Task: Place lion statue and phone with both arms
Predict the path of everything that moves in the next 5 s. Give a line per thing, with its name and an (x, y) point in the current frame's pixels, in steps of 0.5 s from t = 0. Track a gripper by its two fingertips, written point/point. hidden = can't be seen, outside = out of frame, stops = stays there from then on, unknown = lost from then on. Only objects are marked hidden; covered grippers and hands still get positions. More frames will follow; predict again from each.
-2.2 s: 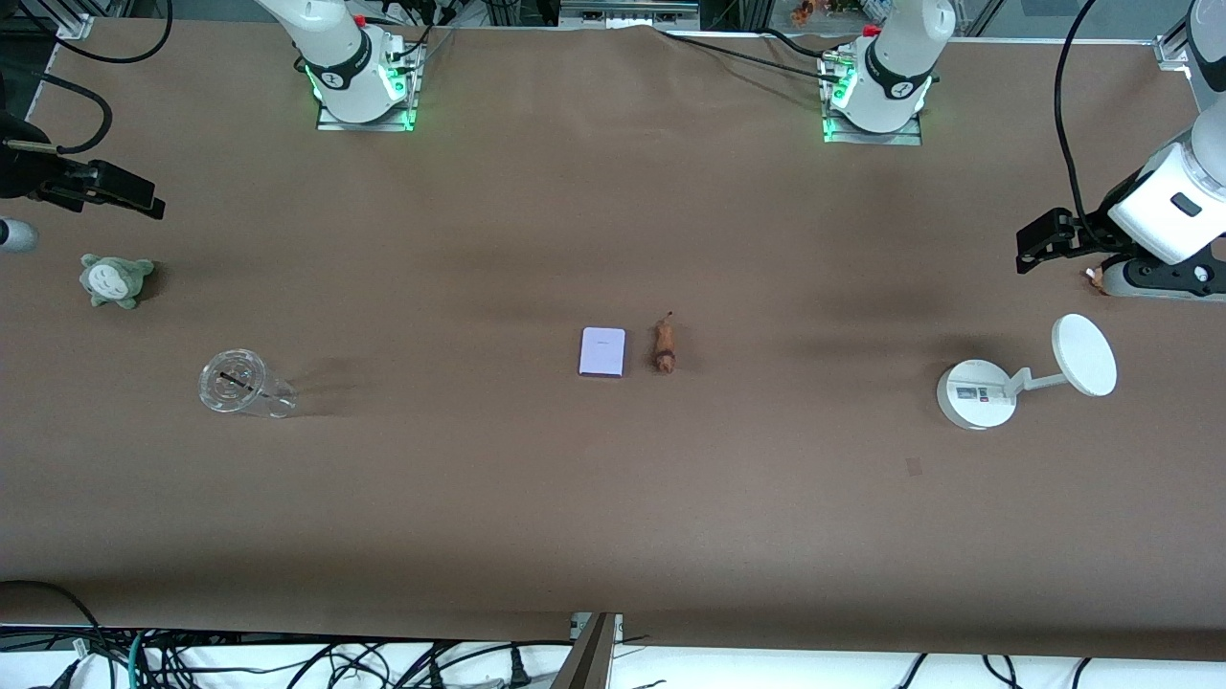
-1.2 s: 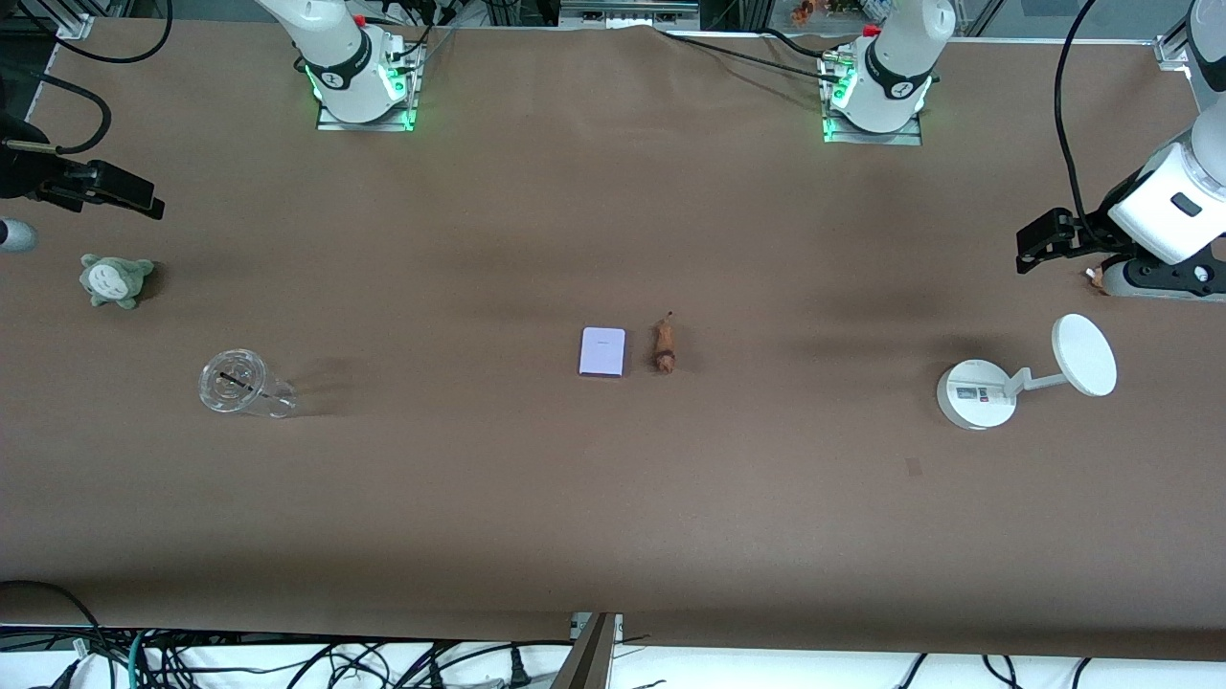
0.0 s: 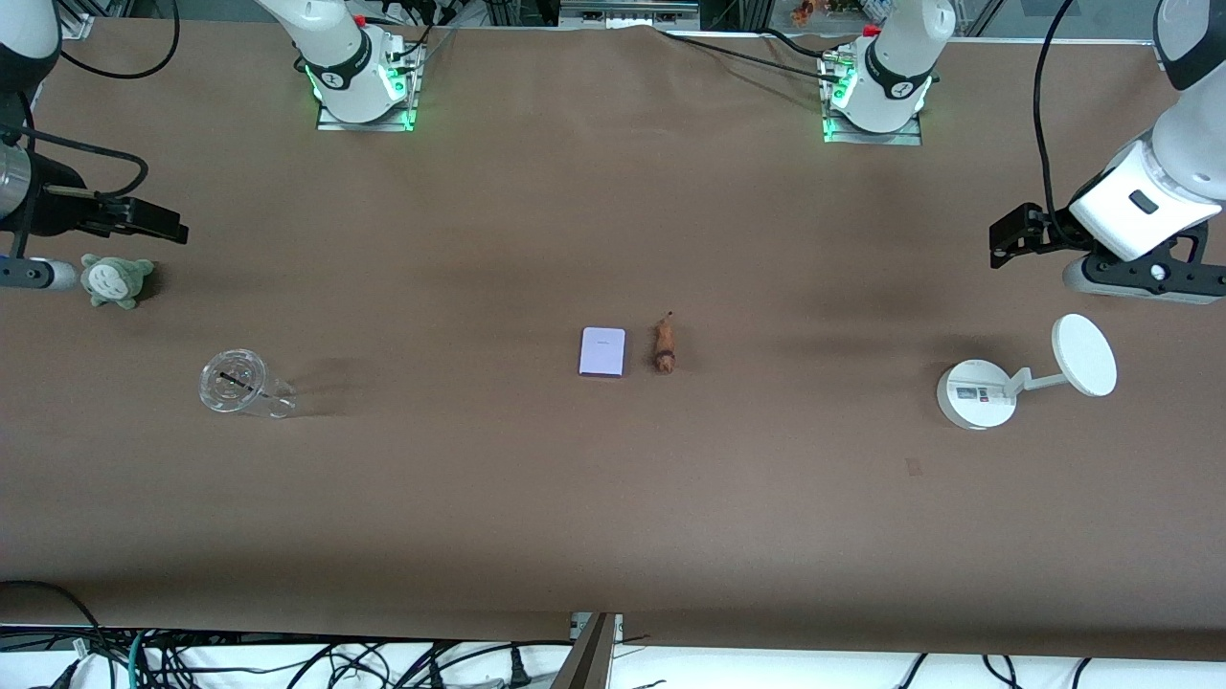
brown lion statue: (665, 346) (665, 346) (665, 346) hidden hidden hidden hidden hidden hidden (921, 381) (921, 381)
robot's left gripper: (995, 260)/(1074, 269) (901, 285)/(967, 297) (734, 320)/(793, 322) (649, 328)/(702, 327) (642, 341)/(690, 340) (655, 341)/(673, 341) (716, 353)/(735, 352) (886, 369)/(907, 369) (916, 373)/(935, 374) (915, 376)/(937, 377) (909, 379)/(965, 382)
robot's right gripper: (113, 230)/(183, 236) (142, 255)/(211, 258) (169, 273)/(238, 273) (221, 310)/(288, 306) (290, 340)/(353, 338) (365, 357)/(421, 354) (444, 358)/(498, 362) (530, 351)/(580, 360) (578, 337)/(627, 344) stops

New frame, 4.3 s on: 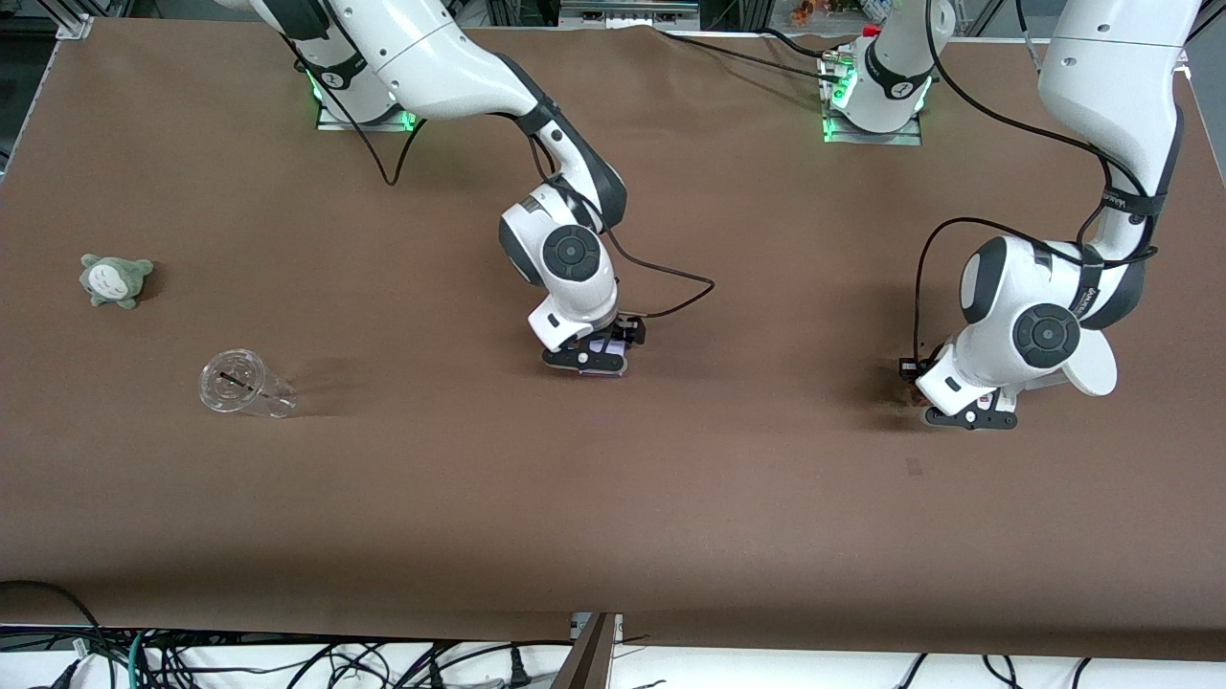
lavender folded phone: (601, 352) (598, 358) (595, 363) (592, 369) (498, 393) (400, 417) (374, 409) (358, 403) stops
robot's left gripper: (914, 375)/(932, 376) (907, 378)/(951, 381) (927, 372)/(991, 377) (1020, 345)/(1101, 347) (1042, 319)/(1121, 318) (1015, 294)/(1092, 293) (999, 282)/(1077, 283) stops
robot's right gripper: (579, 338)/(627, 343) (582, 338)/(631, 342) (582, 342)/(628, 346) (573, 360)/(615, 362) (467, 391)/(513, 391) (375, 401)/(421, 402) (337, 396)/(381, 400) (339, 392)/(384, 397) (312, 403)/(368, 404) (215, 375)/(282, 371) (129, 286)/(203, 284)

